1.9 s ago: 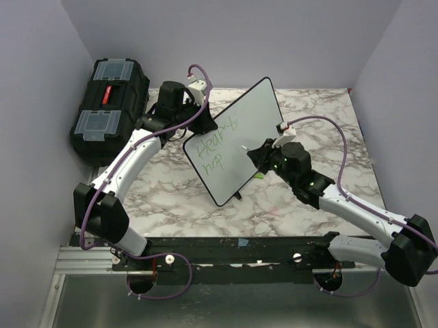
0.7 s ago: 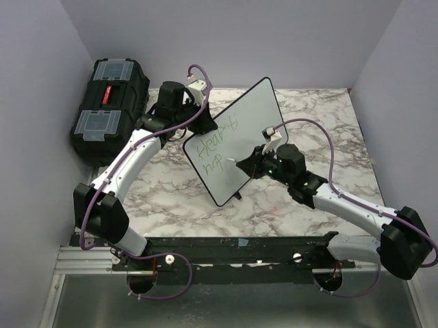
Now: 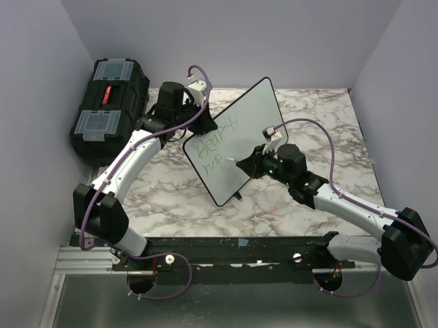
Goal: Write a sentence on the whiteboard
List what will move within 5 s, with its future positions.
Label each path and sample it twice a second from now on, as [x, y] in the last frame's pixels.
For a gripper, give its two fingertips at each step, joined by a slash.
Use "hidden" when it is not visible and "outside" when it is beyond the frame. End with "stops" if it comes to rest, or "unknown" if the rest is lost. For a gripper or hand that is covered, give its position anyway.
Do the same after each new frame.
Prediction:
robot's right gripper: [237, 163]/[239, 162] [237, 162]/[239, 162] [235, 164]/[236, 164] [233, 165]/[234, 164] [234, 163]/[235, 162] [233, 161]/[234, 161] [230, 160]/[231, 159] [228, 158]/[230, 158] [230, 158]/[232, 157] [233, 156]/[235, 155] [232, 154]/[233, 154]

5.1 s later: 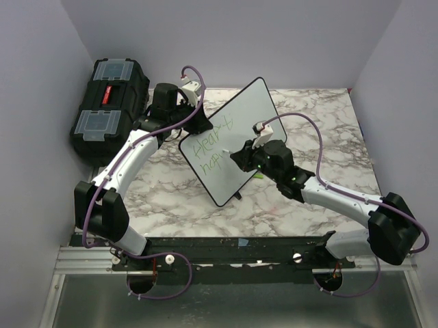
white marker with green ink: [236, 156] [235, 156] [233, 154] [232, 158] [239, 158] [241, 159] [240, 162] [242, 153] [241, 148] [241, 155] [231, 178]
robot's right gripper: [232, 154]/[233, 154] [231, 153]/[232, 153] [228, 153]/[230, 152] [227, 156]/[228, 156] [235, 155]/[237, 155] [236, 158]/[238, 157] [233, 162]/[234, 162] [239, 150]/[241, 150] [239, 139]/[241, 138] [236, 156]/[238, 155] [224, 179]/[225, 178]

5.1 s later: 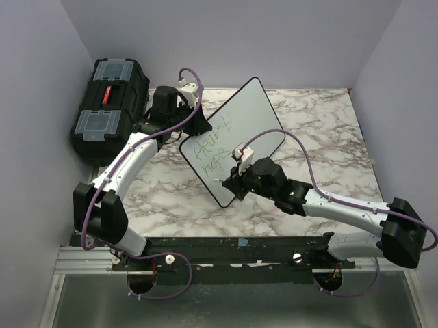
white marker with green ink: [229, 182] [231, 183] [233, 189] [237, 195] [235, 191] [236, 186] [240, 187] [242, 181] [241, 179] [240, 180] [238, 182]
robot's right gripper: [223, 182]/[224, 181] [225, 181]/[227, 180] [228, 187]/[229, 185] [231, 194]/[233, 192] [229, 190]/[230, 189] [230, 182]/[232, 181] [235, 188]/[237, 187] [237, 179]/[238, 178] [237, 176]/[238, 176] [233, 178]/[235, 177] [233, 180]/[234, 180]

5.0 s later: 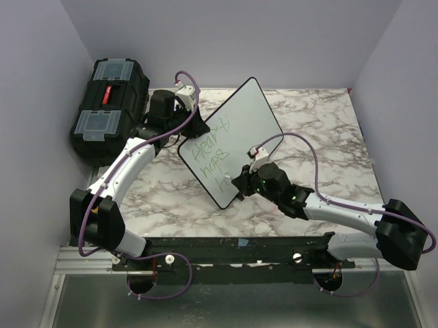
white marker with green ink: [238, 182] [239, 182] [238, 180] [241, 179] [244, 181] [250, 178] [254, 166] [248, 171] [246, 171] [252, 178] [253, 180]
robot's right gripper: [233, 181]/[234, 180] [234, 181]/[236, 180] [234, 178]/[235, 177] [237, 179]/[238, 178] [239, 180]/[240, 179] [245, 177]/[247, 177] [249, 164]/[250, 164] [243, 169]/[245, 169] [242, 169]/[243, 168] [247, 179]/[249, 179] [249, 176]/[250, 176]

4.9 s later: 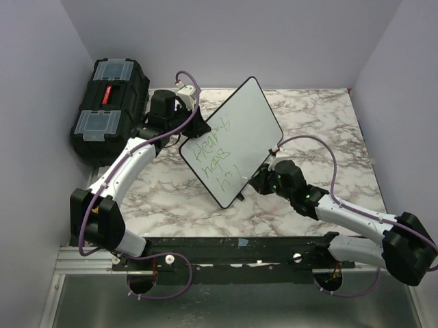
white marker with green ink: [255, 182] [248, 171] [247, 168] [248, 166] [248, 172] [250, 165] [251, 164] [255, 173] [257, 177] [253, 168] [250, 160]
robot's right gripper: [250, 180]/[252, 180] [243, 169]/[244, 169] [242, 166]/[244, 166] [244, 164]/[245, 163] [245, 170]/[246, 170] [247, 165]/[249, 164] [245, 161]/[247, 161] [248, 165]/[249, 165] [253, 175]/[254, 175] [247, 162]/[248, 162] [244, 159]/[246, 159]

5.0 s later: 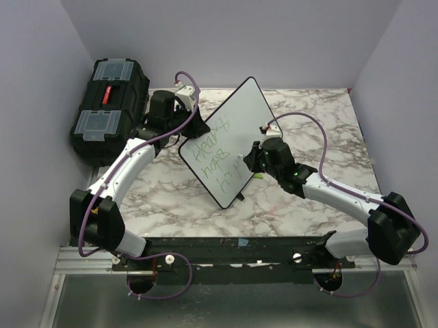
white marker with green ink: [250, 160] [251, 156] [252, 157] [252, 160] [254, 159] [256, 157] [258, 155] [260, 155] [261, 161] [261, 160] [257, 153]
robot's right gripper: [244, 159]/[246, 159] [246, 154]/[247, 154] [247, 156]/[249, 156] [246, 161]/[248, 161] [249, 163]/[251, 163] [252, 158]/[254, 158] [254, 154]/[255, 154] [254, 157]/[256, 157] [256, 162]/[257, 162] [256, 159]/[258, 159] [253, 151]/[255, 151]

